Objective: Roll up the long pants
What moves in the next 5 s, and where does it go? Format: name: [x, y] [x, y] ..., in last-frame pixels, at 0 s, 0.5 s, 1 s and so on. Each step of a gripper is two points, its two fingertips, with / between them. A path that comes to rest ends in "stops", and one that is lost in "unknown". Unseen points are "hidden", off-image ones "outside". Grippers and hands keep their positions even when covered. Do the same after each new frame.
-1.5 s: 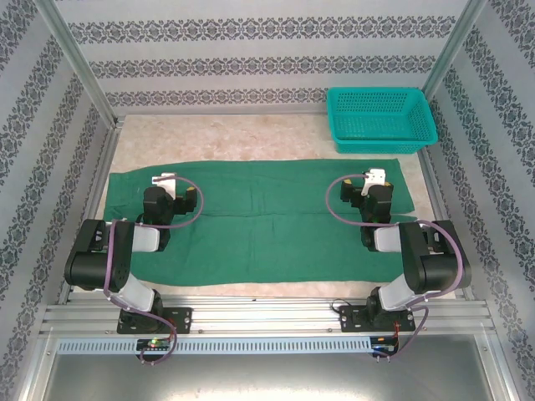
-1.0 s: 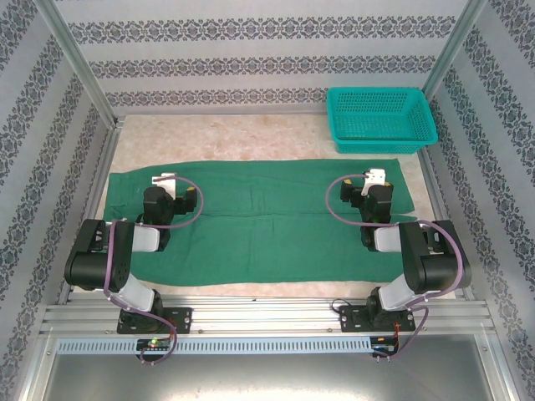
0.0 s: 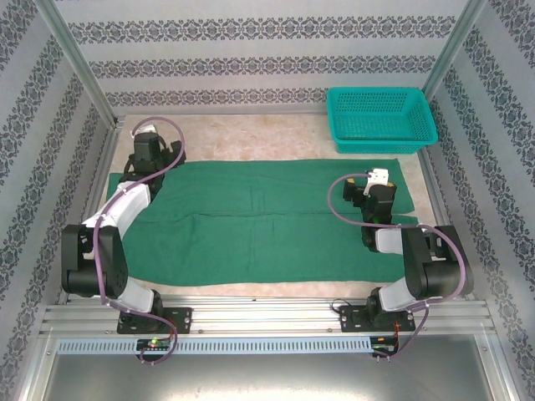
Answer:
robot's left gripper: [145, 155]/[174, 147] [124, 165]/[149, 153] [112, 176]/[133, 160] [108, 192]/[125, 174] [107, 187]/[124, 170] [110, 182]/[122, 173] [120, 179]/[120, 178] [124, 178]/[124, 177] stops
robot's right gripper: [353, 180]/[382, 183] [388, 131]/[416, 145] [355, 174]/[380, 187] [354, 178]/[380, 191] [354, 172]/[380, 185] [353, 169]/[377, 183] [365, 157]/[389, 173] [387, 173]/[403, 190] [390, 165]/[405, 181] stops

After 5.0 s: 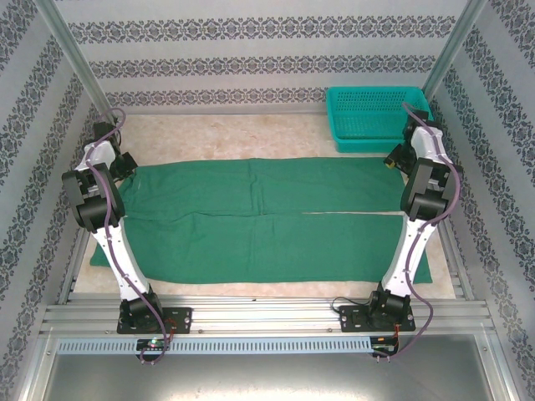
green long pants: [258, 221] [259, 220] [259, 220] [259, 220] [259, 220] [259, 220] [260, 220] [260, 220] [262, 210] [263, 199] [263, 190]
robot's left gripper: [127, 176]/[127, 176] [130, 175]/[130, 175] [130, 175]/[130, 175] [130, 175]/[130, 174] [130, 175]/[131, 174] [131, 174]/[131, 174] [131, 174]/[131, 174] [132, 172]/[133, 172] [121, 147]/[122, 147] [105, 132]/[105, 131] [104, 118]/[104, 117]
robot's right gripper: [392, 169]/[407, 179] [393, 178]/[409, 191] [389, 175]/[405, 187] [391, 176]/[403, 184] [397, 180]/[398, 180] [392, 182]/[409, 192] [398, 186]/[398, 186] [398, 190]/[399, 190] [404, 174]/[404, 174] [423, 153]/[424, 154] [423, 138]/[423, 139]

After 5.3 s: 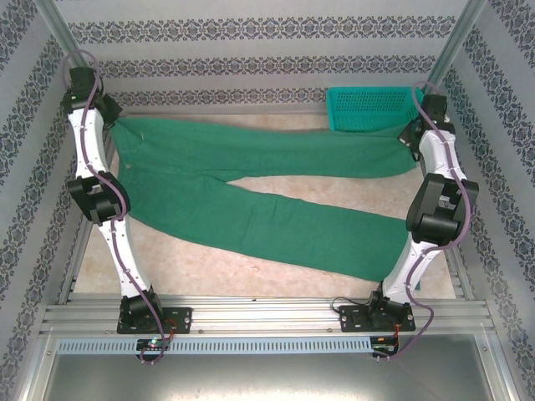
green long pants: [262, 190] [263, 190] [263, 190] [262, 197] [263, 210] [266, 213] [268, 216] [268, 219] [266, 221] stops
robot's left gripper: [109, 118]/[110, 118] [129, 116]/[130, 116] [120, 114]/[121, 113] [89, 126]/[90, 126] [90, 158]/[90, 157] [100, 123]/[100, 122] [110, 121]/[110, 120] [112, 160]/[112, 159] [105, 182]/[106, 181] [92, 193]/[97, 184] [85, 189]/[90, 180]
robot's right gripper: [414, 142]/[415, 142] [381, 114]/[382, 115] [394, 115]/[395, 115] [419, 145]/[419, 145] [424, 184]/[425, 184] [430, 168]/[430, 168] [424, 180]/[425, 181] [423, 210]/[423, 210] [418, 227]/[419, 228] stops

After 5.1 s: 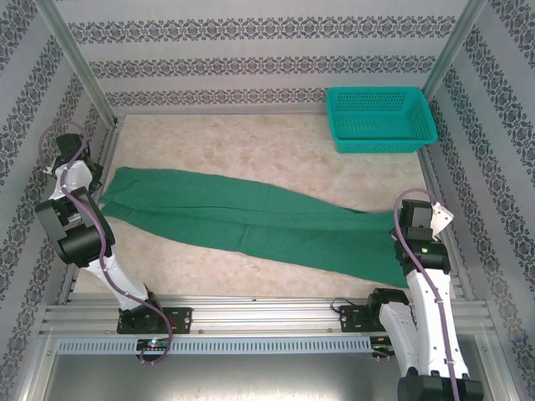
robot's left gripper: [85, 188]/[89, 179] [91, 183]/[95, 175] [160, 181]/[161, 181] [162, 195]/[162, 195] [139, 208]/[139, 207] [128, 183]/[129, 182] [149, 194]/[149, 194] [152, 195]/[152, 195] stops
robot's right gripper: [417, 231]/[417, 232] [395, 225]/[412, 240] [388, 215]/[389, 216] [332, 218]/[332, 218] [326, 203]/[327, 204] [376, 174]/[394, 185] [396, 199]/[413, 210] [406, 197]/[407, 198] [408, 196]/[411, 199] [402, 211]/[419, 224] [388, 207]/[402, 220]

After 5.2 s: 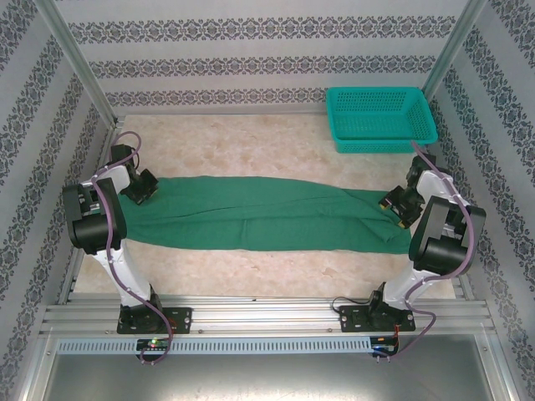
robot's right gripper: [385, 209]/[399, 223] [387, 226]/[401, 240] [409, 184]/[410, 185] [381, 202]/[402, 200] [389, 209]/[407, 219] [382, 202]/[397, 212] [392, 202]/[393, 202] [405, 178]/[405, 178] [395, 212]/[396, 213] [318, 248]/[337, 243] [340, 251]/[358, 255]

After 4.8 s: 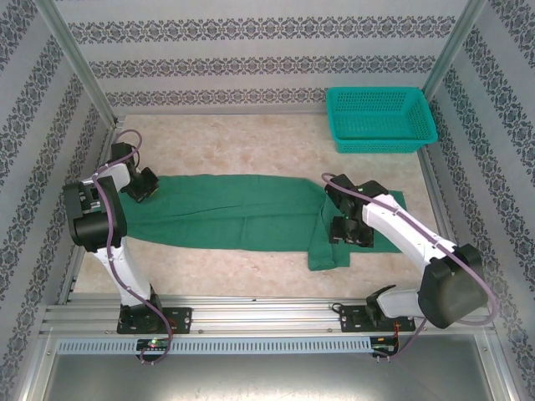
green long pants: [259, 215] [259, 215] [259, 215] [260, 215] [261, 216] [262, 216] [262, 216] [262, 216] [262, 216] [262, 220] [263, 226]
robot's left gripper: [154, 190]/[154, 189] [154, 190]/[154, 189] [154, 190]/[154, 189] [154, 190]/[154, 189] [155, 189]/[155, 189] [146, 186]/[150, 181] [145, 182]/[150, 178] [146, 185]/[151, 181] [147, 185]/[151, 182] [148, 188]/[151, 185] [138, 188]/[143, 184]
robot's right gripper: [339, 242]/[360, 244] [338, 253]/[355, 259] [353, 248]/[353, 248] [407, 210]/[407, 210] [409, 193]/[432, 211] [331, 183]/[356, 190] [298, 201]/[320, 201] [306, 217]/[317, 216] [319, 210]/[319, 210] [319, 248]/[320, 247] [316, 269]/[332, 266]

